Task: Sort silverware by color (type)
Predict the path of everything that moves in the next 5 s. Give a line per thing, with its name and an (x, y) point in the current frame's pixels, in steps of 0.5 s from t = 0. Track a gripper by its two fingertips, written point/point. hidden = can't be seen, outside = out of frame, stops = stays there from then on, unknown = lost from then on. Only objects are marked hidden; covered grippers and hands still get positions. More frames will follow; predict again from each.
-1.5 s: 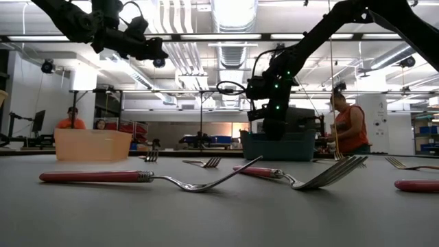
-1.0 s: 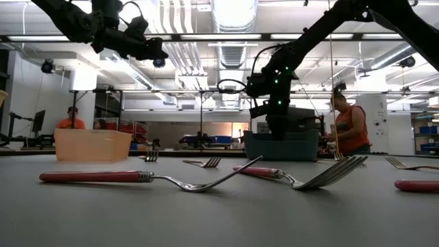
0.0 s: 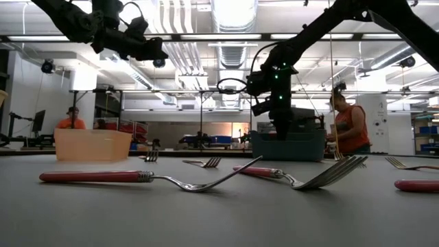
dark teal plastic bin: (288, 146) (291, 146) (294, 146) (297, 145) (302, 145) stops
pink-handled fork: hidden hidden hidden (298, 134) (305, 132) (308, 132) (308, 132) (309, 131) (309, 131) (311, 130) (313, 129)
robot's left gripper: (161, 57)/(167, 57) (161, 58)/(167, 58) (161, 58)/(167, 58) (161, 58)/(167, 58) (161, 58)/(167, 58) (174, 55)/(177, 54) (206, 61)/(207, 61) (236, 89)/(236, 89) (250, 101)/(250, 101) (250, 107)/(250, 107) (250, 108)/(250, 108)
robot's right gripper: (281, 144)/(281, 144) (281, 143)/(281, 142) (281, 136)/(281, 136) (287, 136)/(287, 136) (293, 136)/(293, 136) (296, 136)/(296, 136) (296, 135)/(296, 135) (296, 135)/(296, 135) (297, 135)/(297, 135) (296, 135)/(296, 135) (302, 134)/(302, 134)

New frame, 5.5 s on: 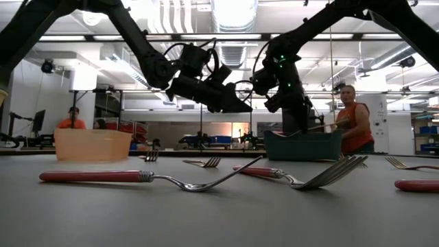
pink-handled fork: (316, 128) (314, 128) (312, 129) (309, 130) (303, 136) stops
robot's left gripper: (250, 108)/(250, 108) (249, 105)/(249, 105) (247, 98)/(247, 98) (239, 93)/(239, 93) (220, 81)/(220, 81) (199, 60)/(199, 60) (185, 50)/(185, 50) (182, 47)/(182, 47) (181, 48)/(181, 48) (181, 49)/(181, 49) (181, 42)/(181, 42)
robot's right gripper: (307, 132)/(307, 132) (306, 133)/(306, 133) (301, 134)/(302, 134) (298, 135)/(298, 135) (296, 138)/(296, 138) (292, 139)/(292, 139) (291, 139)/(291, 139) (289, 139)/(290, 139) (283, 128)/(285, 128) (284, 140)/(287, 140) (283, 142)/(286, 142)

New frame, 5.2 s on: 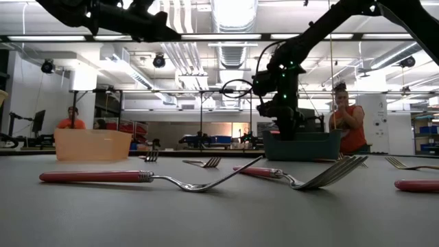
dark teal plastic bin: (302, 145) (302, 145) (302, 145) (302, 145) (301, 145) (299, 145) (295, 146) (291, 146) (297, 146) stops
pink-handled fork: (299, 136) (299, 136) (299, 136) (299, 136) (299, 136) (295, 137) (290, 138) (284, 139) (290, 137) stops
gold fork: (342, 162) (342, 162) (342, 162) (342, 162) (342, 162) (343, 162) (345, 162) (348, 162) (353, 162) stops
robot's right gripper: (286, 145)/(288, 145) (289, 144)/(291, 143) (288, 146)/(290, 145) (290, 150)/(291, 149) (291, 148)/(291, 148) (283, 137)/(284, 137) (277, 130)/(278, 130) (280, 143)/(280, 143) (285, 133)/(285, 133) (286, 144)/(286, 144) (285, 149)/(286, 149)

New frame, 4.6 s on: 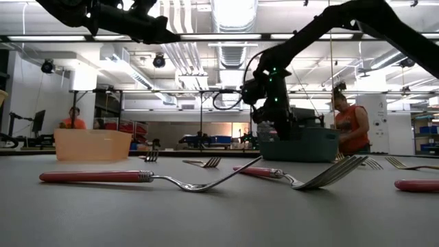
dark teal plastic bin: (298, 146) (298, 146) (298, 146) (295, 146) (286, 146) (285, 146) (283, 146) (277, 146) (270, 146) (265, 146) (265, 146)
pink-handled fork: (292, 137) (292, 137) (292, 137) (291, 137) (287, 137) (287, 137) (286, 138) (281, 138) (275, 137) stops
robot's left gripper: (179, 40)/(179, 40) (179, 41)/(179, 41) (179, 42)/(179, 42) (179, 43)/(179, 43) (179, 43)/(179, 43) (179, 44)/(179, 44) (179, 44)/(179, 44) (179, 45)/(179, 45) (177, 56)/(177, 56) (177, 67)/(177, 67) (187, 62)/(187, 62)
robot's right gripper: (287, 147)/(287, 147) (285, 146)/(286, 146) (293, 114)/(295, 114) (340, 128)/(340, 128) (333, 136)/(333, 136) (316, 115)/(316, 115) (311, 127)/(311, 127) (316, 132)/(316, 132) (303, 119)/(303, 119) (257, 101)/(257, 101) (236, 83)/(236, 83)

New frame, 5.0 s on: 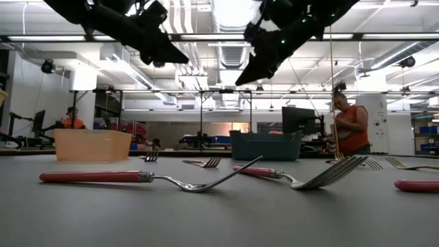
gold fork: (202, 163) (202, 163) (202, 163) (202, 163) (197, 151) (188, 133) (179, 114) (153, 110) (116, 115) (95, 120) (92, 125)
robot's left gripper: (187, 62)/(187, 62) (193, 106)/(193, 106) (193, 131)/(192, 131) (193, 160)/(184, 161) (199, 164)/(193, 164) (202, 161)/(202, 161) (196, 120)/(196, 120) (163, 95)/(163, 95) (114, 104)/(114, 104) (97, 121)/(97, 121) (93, 128)/(93, 128)
robot's right gripper: (236, 83)/(236, 83) (251, 52)/(251, 52) (252, 47)/(252, 47) (253, 51)/(253, 51) (253, 51)/(253, 51) (254, 51)/(254, 51) (256, 57)/(256, 57) (257, 59)/(257, 59) stops

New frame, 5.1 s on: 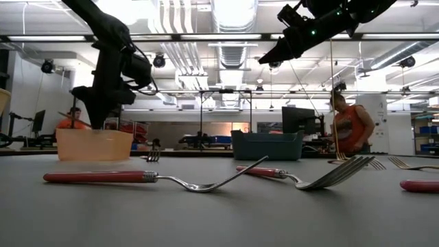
gold fork: (91, 126) (93, 131) (93, 137) hidden hidden hidden hidden hidden hidden hidden hidden
robot's left gripper: (94, 129)/(94, 129) (95, 134)/(95, 134) (97, 136)/(97, 136) (96, 136)/(98, 136) (128, 119)/(129, 119) (176, 64)/(177, 64) (185, 60)/(185, 59) stops
robot's right gripper: (259, 62)/(259, 62) (260, 66)/(260, 66) (261, 66)/(261, 66) (261, 66)/(261, 66) (261, 66)/(261, 66) (268, 79)/(268, 79) (270, 80)/(270, 80) (278, 110)/(278, 110) (321, 138)/(321, 138) (316, 136)/(316, 136) (339, 137)/(339, 137)

